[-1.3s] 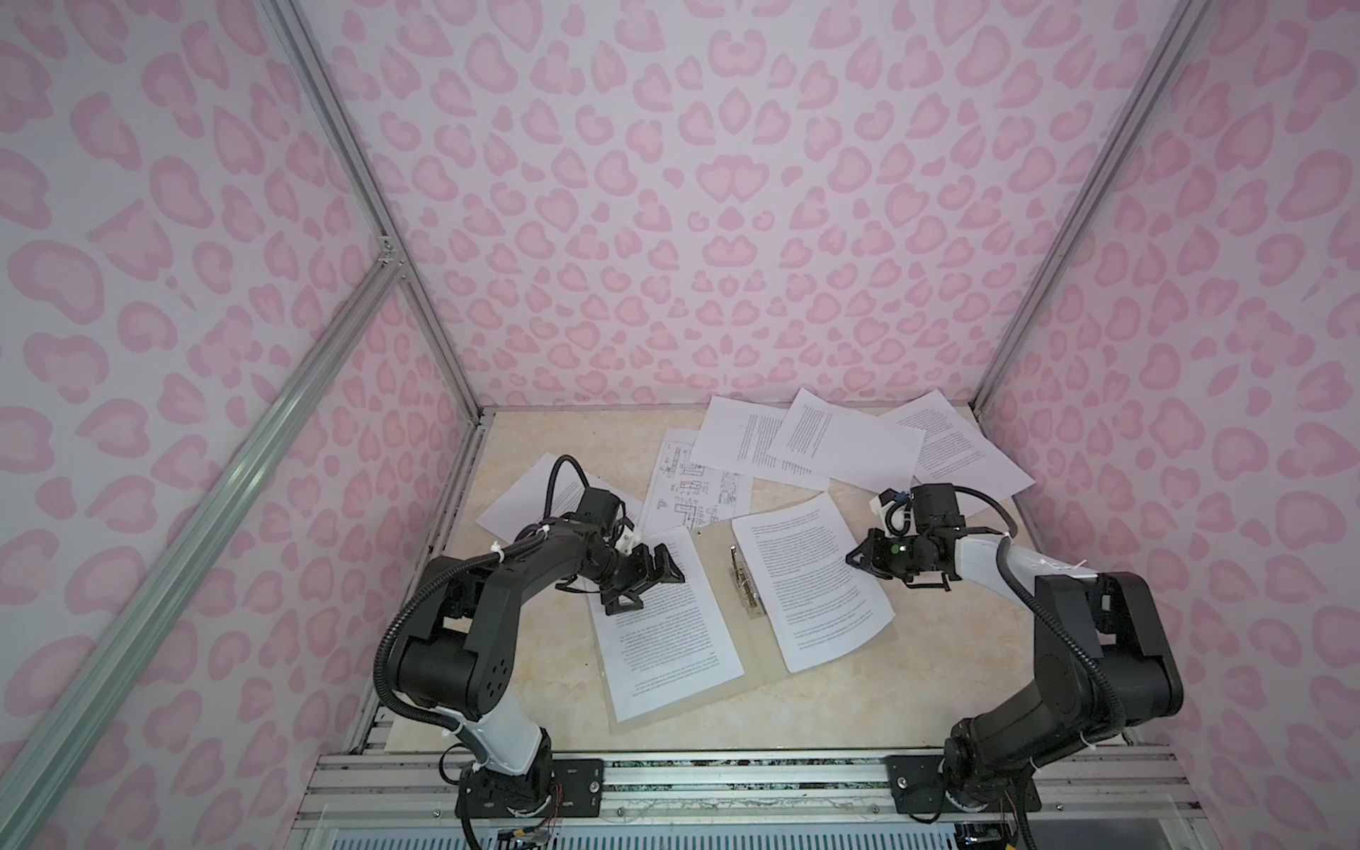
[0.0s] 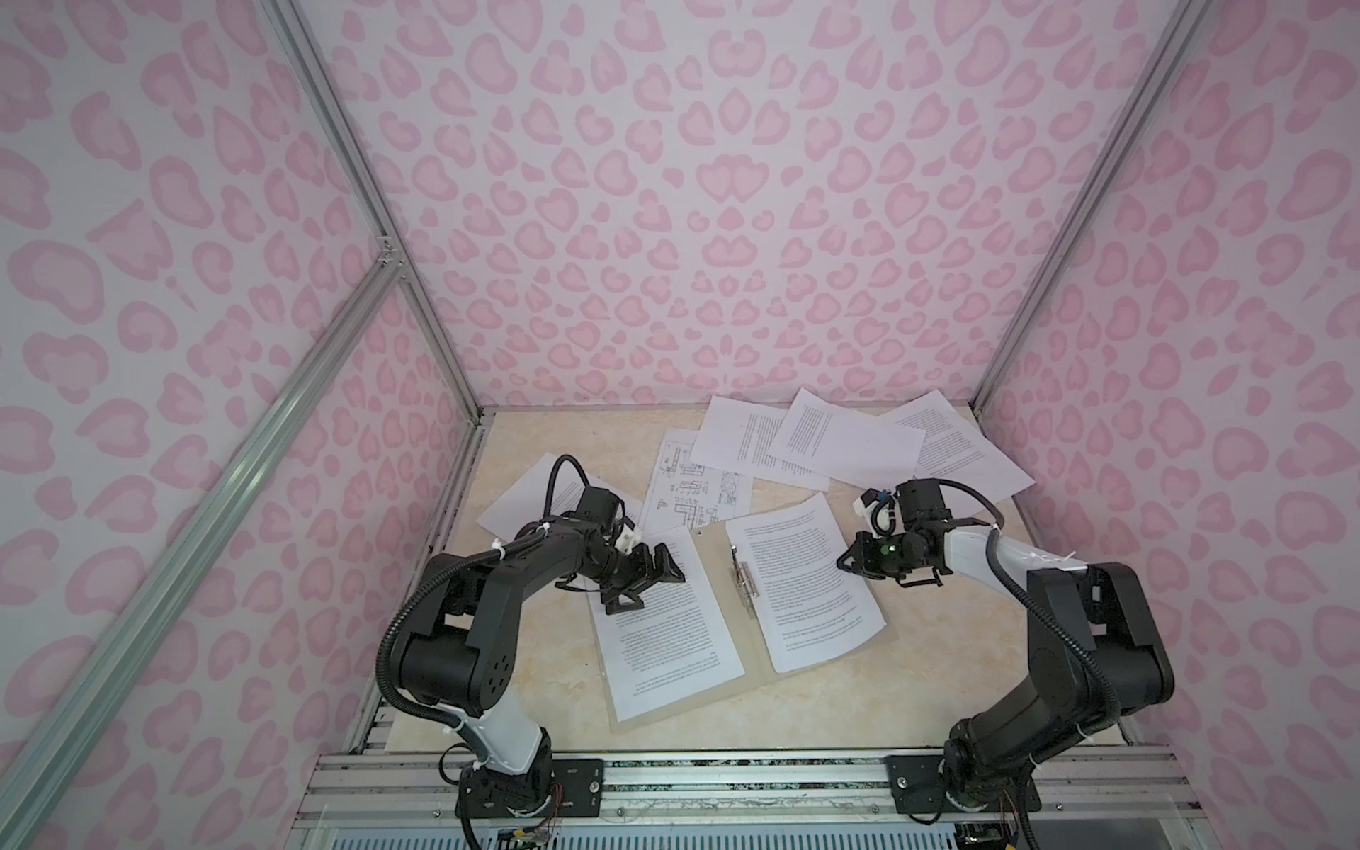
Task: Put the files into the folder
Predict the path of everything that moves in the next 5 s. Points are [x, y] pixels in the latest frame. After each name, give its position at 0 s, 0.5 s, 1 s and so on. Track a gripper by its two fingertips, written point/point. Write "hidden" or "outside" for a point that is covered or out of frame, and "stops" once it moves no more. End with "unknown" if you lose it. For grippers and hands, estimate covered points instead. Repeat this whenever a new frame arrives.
printed text sheet: [574, 523] [574, 523] [574, 523] [574, 523] [574, 523] [574, 523] [594, 514] [628, 496] [637, 491] [638, 491] [661, 487]
robot's left gripper: [644, 605]/[683, 580] [645, 604]/[684, 579] [645, 604]/[684, 579] [641, 566]/[681, 544] [529, 566]/[556, 521] [521, 566]/[542, 519] [546, 530]/[563, 489] [602, 487]/[614, 454] [592, 482]/[615, 454] [590, 492]/[615, 467] [621, 487]/[644, 464]
robot's right gripper: [837, 563]/[838, 564] [833, 565]/[834, 566] [828, 561]/[836, 563] [837, 554]/[865, 560] [816, 540]/[850, 544] [803, 533]/[839, 537] [799, 528]/[837, 531] [796, 528]/[832, 533] [760, 490]/[794, 492] [734, 482]/[764, 484] [718, 479]/[745, 484]

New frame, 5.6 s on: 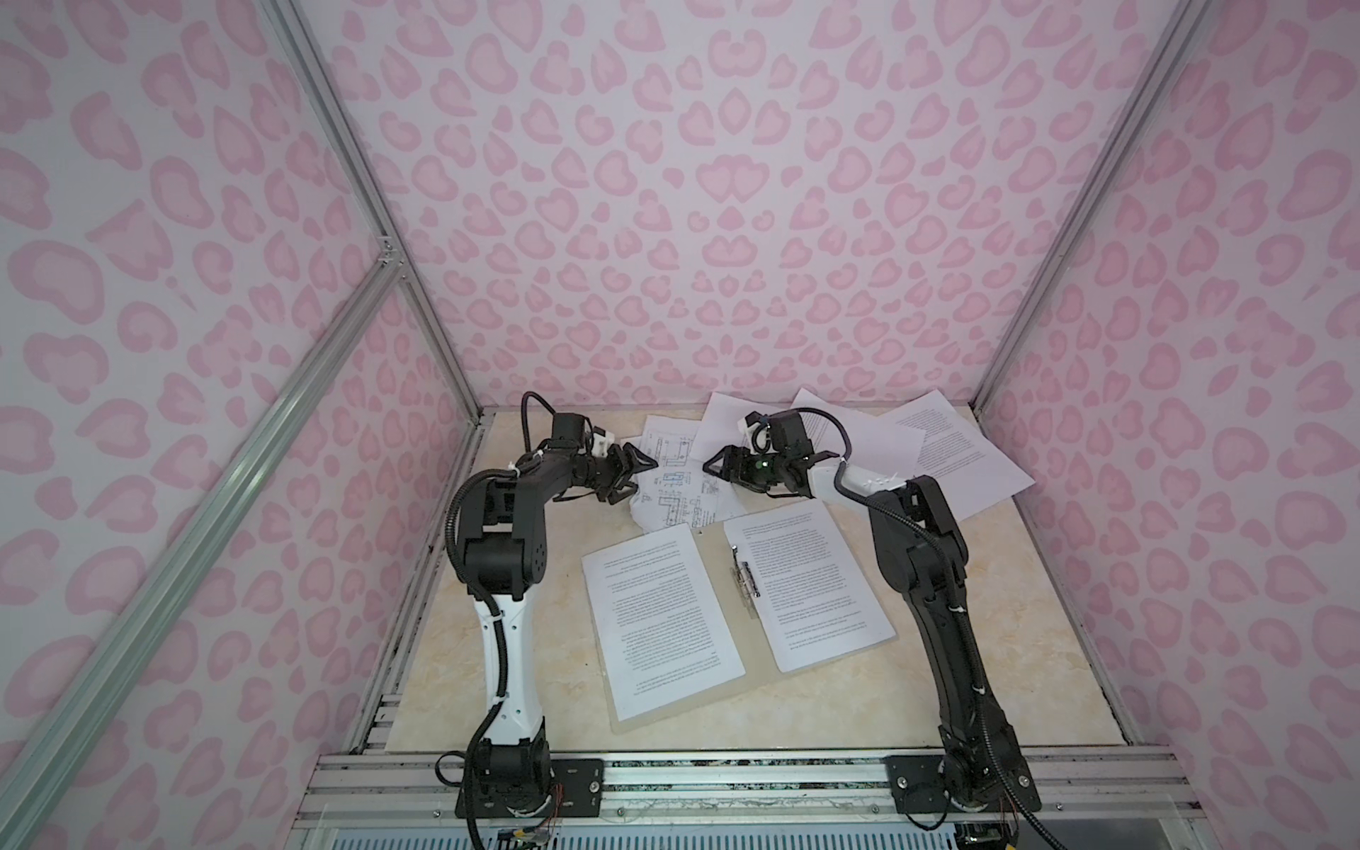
paper sheet with diagram: [686, 474] [678, 480] [669, 480] [668, 480] [667, 480] [638, 456] [643, 388] [762, 380] [780, 401] [771, 406] [765, 428]
robot's left gripper: [642, 486]/[658, 464] [642, 470]/[657, 449] [627, 477]/[647, 458] [620, 481]/[636, 468] [623, 474]/[624, 473] [613, 443]/[613, 442] [629, 361]/[629, 360] [756, 364]/[757, 363] [753, 373]/[753, 372] [734, 378]/[735, 377] [691, 414]/[703, 400]
robot's right gripper: [702, 468]/[726, 477] [697, 468]/[719, 478] [697, 468]/[715, 479] [697, 468]/[715, 479] [703, 461]/[720, 475] [736, 434]/[761, 443] [769, 446]/[793, 457] [796, 439]/[810, 458] [806, 406]/[805, 420] [804, 400]/[802, 407] [790, 410]/[790, 411]

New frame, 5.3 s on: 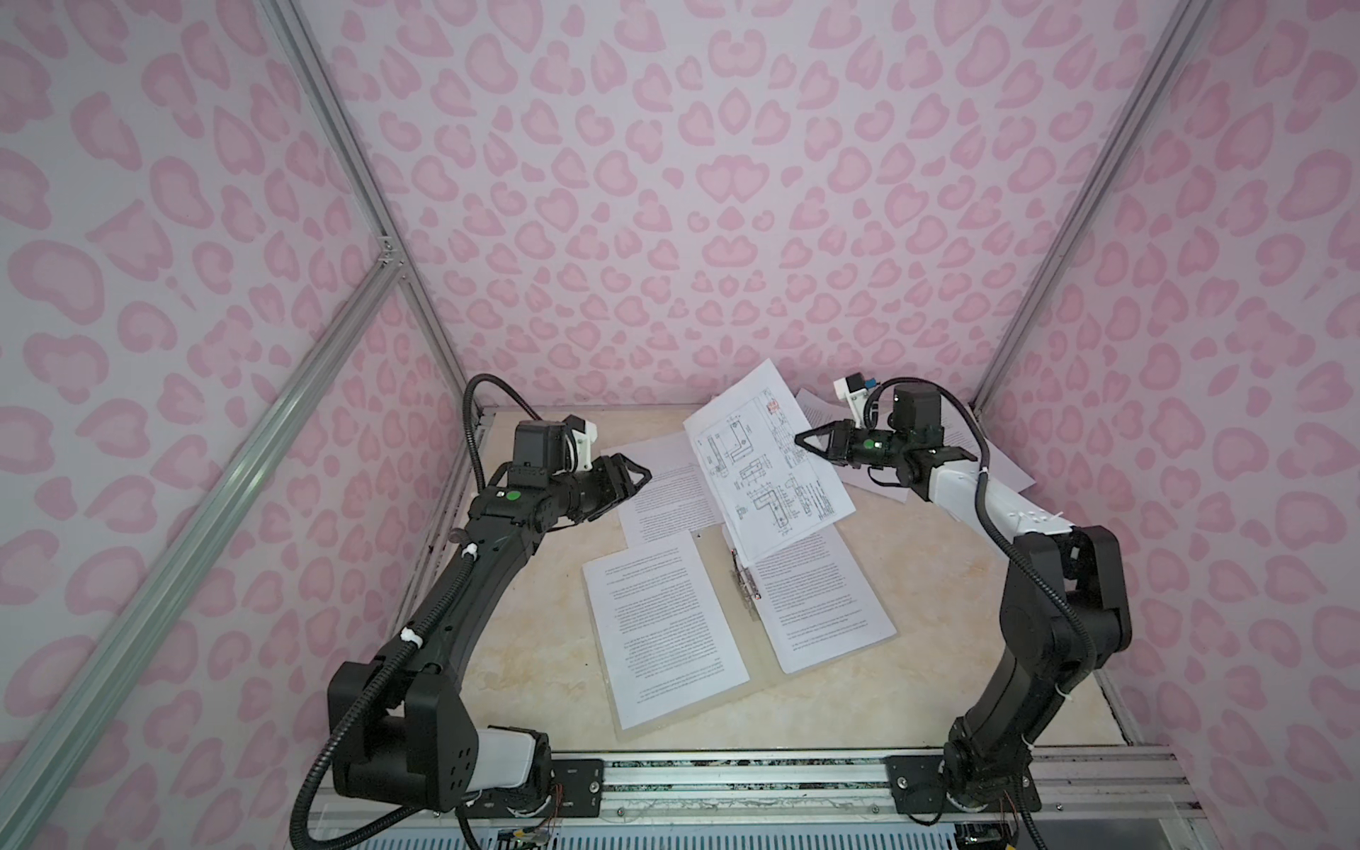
paper sheet with diagram: [767, 461] [808, 548] [808, 563] [809, 575] stops
robot's left gripper: [626, 490]/[651, 474] [633, 549]/[662, 538] [636, 558]/[668, 550] stops
robot's right gripper: [797, 438]/[797, 439] [827, 514]/[828, 514] [827, 537]/[828, 537] [839, 544]/[840, 545] [839, 548]/[840, 548] [836, 552]/[837, 552] [834, 554]/[835, 553] [833, 553]/[855, 553] [846, 570]/[877, 575] [842, 574]/[871, 578] [839, 586]/[869, 591]

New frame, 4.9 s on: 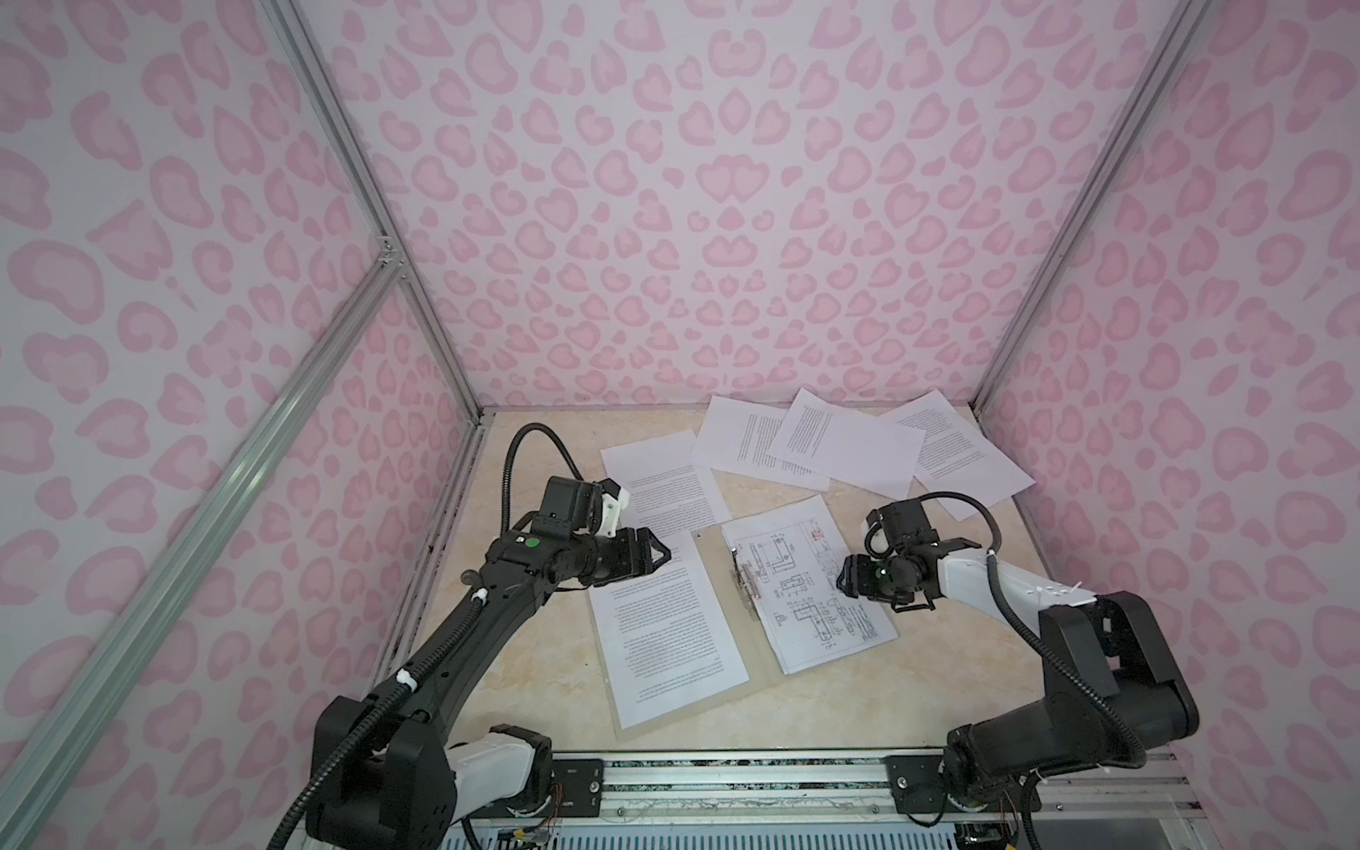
robot's left gripper: [636, 563]/[669, 554] [636, 575]/[669, 564] [642, 609]/[674, 592] [639, 605]/[671, 589] [588, 518]/[620, 485] [591, 464]/[620, 440] [606, 454]/[628, 430] [620, 467]/[638, 444] [637, 480]/[646, 467] [634, 454]/[635, 453] [637, 436]/[638, 436]
robot's right gripper: [838, 584]/[868, 589] [838, 554]/[872, 561] [826, 553]/[855, 562] [831, 589]/[862, 602] [757, 497]/[782, 500] [719, 486]/[738, 490] [713, 492]/[730, 497] [708, 489]/[723, 496] [704, 489]/[718, 496] [734, 461]/[753, 472] [803, 430]/[829, 441]

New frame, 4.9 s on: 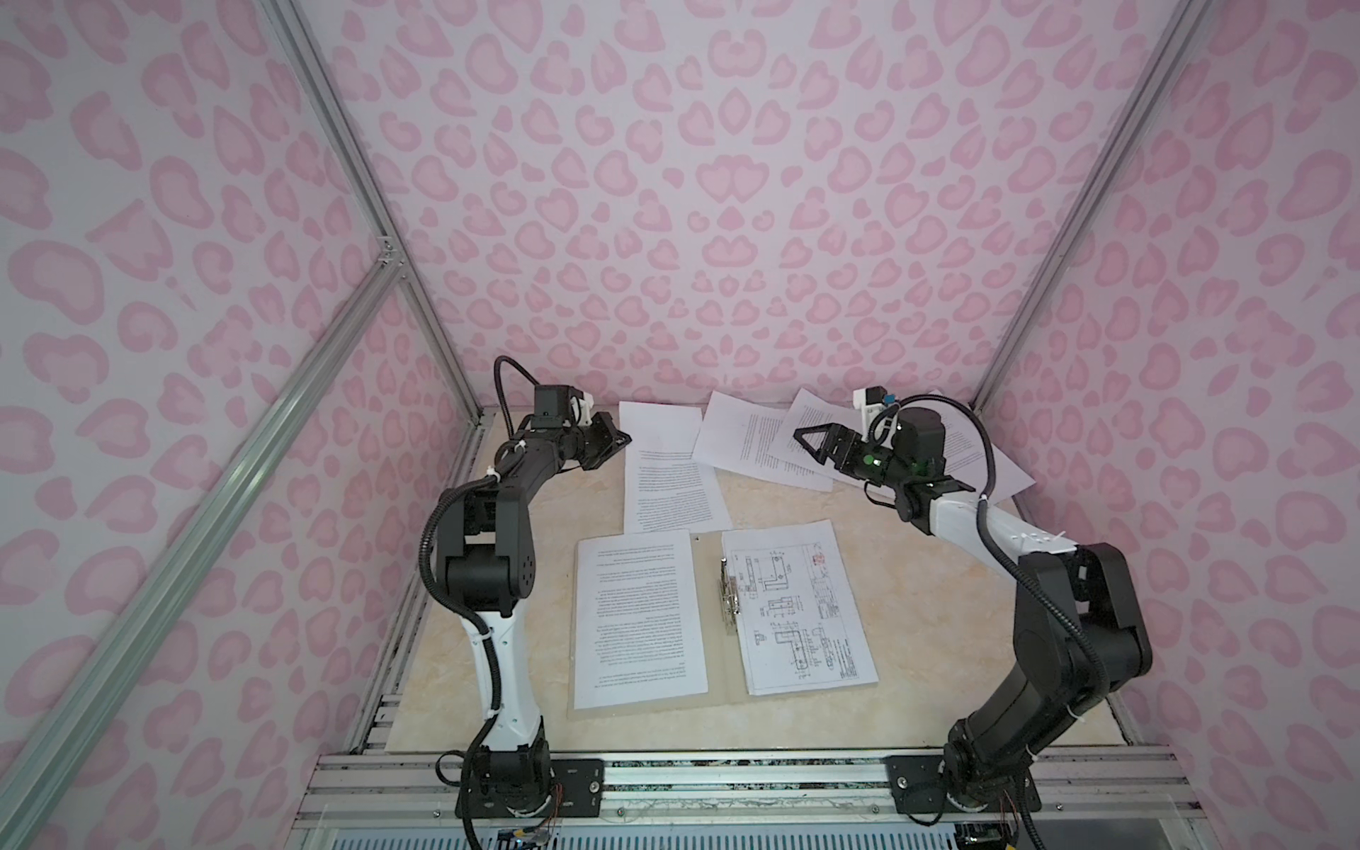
printed text sheet: [672, 470] [690, 439] [716, 420] [753, 427] [751, 419] [754, 449] [792, 534] [805, 603] stops
robot's left gripper: [632, 438]/[632, 437] [643, 369]/[644, 369] [683, 375]/[684, 374] [715, 378]/[716, 377] [705, 361]/[706, 361] [645, 410]/[676, 393] [613, 519]/[656, 512] [624, 540]/[667, 538] stops
robot's right gripper: [797, 432]/[821, 444] [818, 434]/[846, 444] [799, 429]/[817, 431] [798, 405]/[795, 402] [795, 411]/[790, 408] [795, 408]/[794, 408] [826, 515]/[827, 515] [828, 570]/[829, 571] stops

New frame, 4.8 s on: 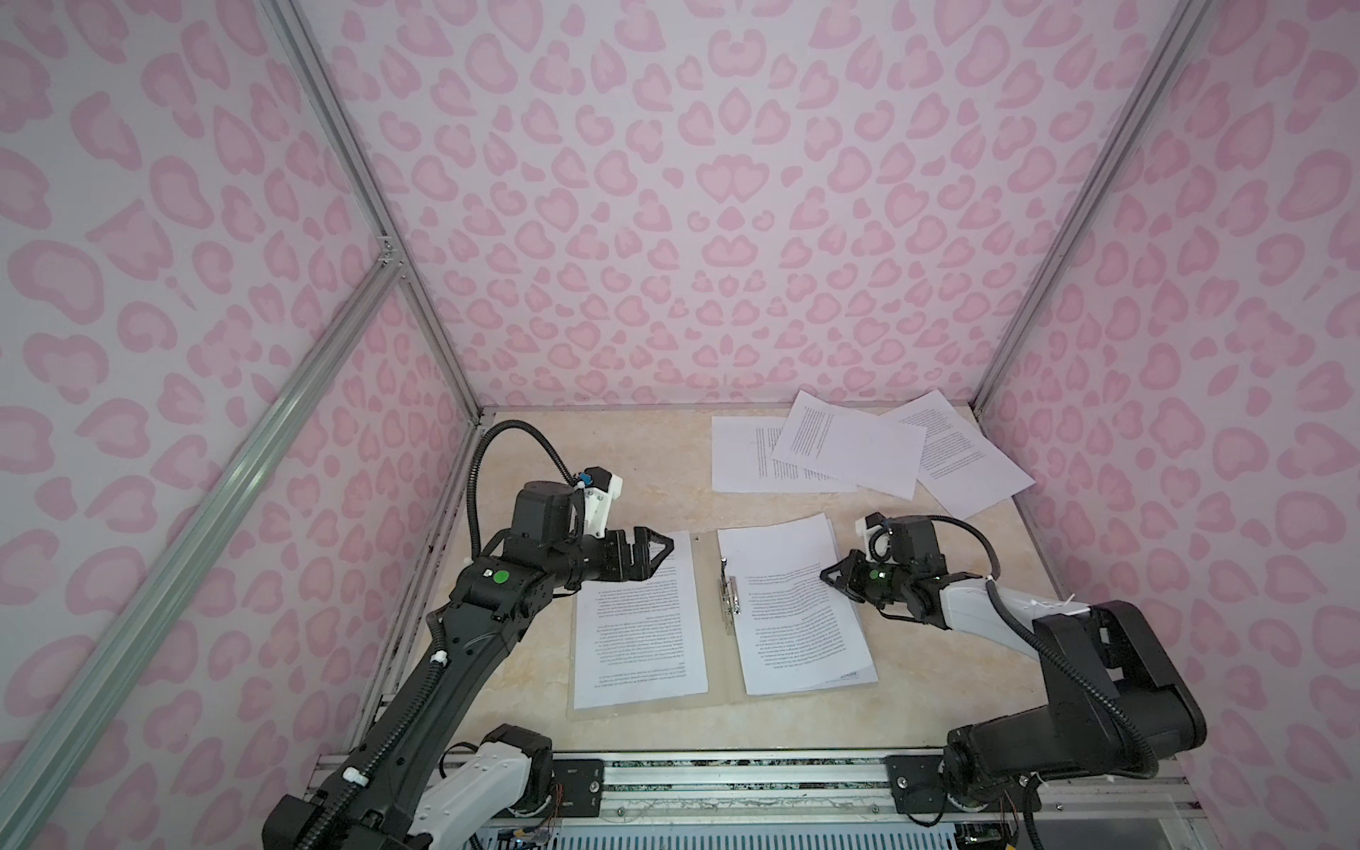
printed text sheet: [950, 455] [950, 455] [950, 455] [949, 455] [948, 464] [950, 487] [927, 550] [927, 552] stops
robot's left gripper: [628, 544]/[671, 544] [627, 544]/[671, 544] [627, 544]/[671, 544] [623, 551]/[668, 545] [629, 555]/[672, 548] [638, 543]/[680, 532] [705, 535]/[746, 530] [849, 552]/[894, 558] [875, 567]/[917, 570] [867, 566]/[908, 566] [862, 564]/[902, 563]
robot's right gripper: [821, 575]/[821, 575] [819, 570]/[837, 581] [858, 515]/[898, 541] [906, 449]/[937, 477] [938, 462]/[968, 491] [916, 496]/[939, 529] [890, 542]/[919, 575] [951, 484]/[979, 517] [977, 486]/[1002, 518] [969, 488]/[988, 521] [965, 511]/[977, 548]

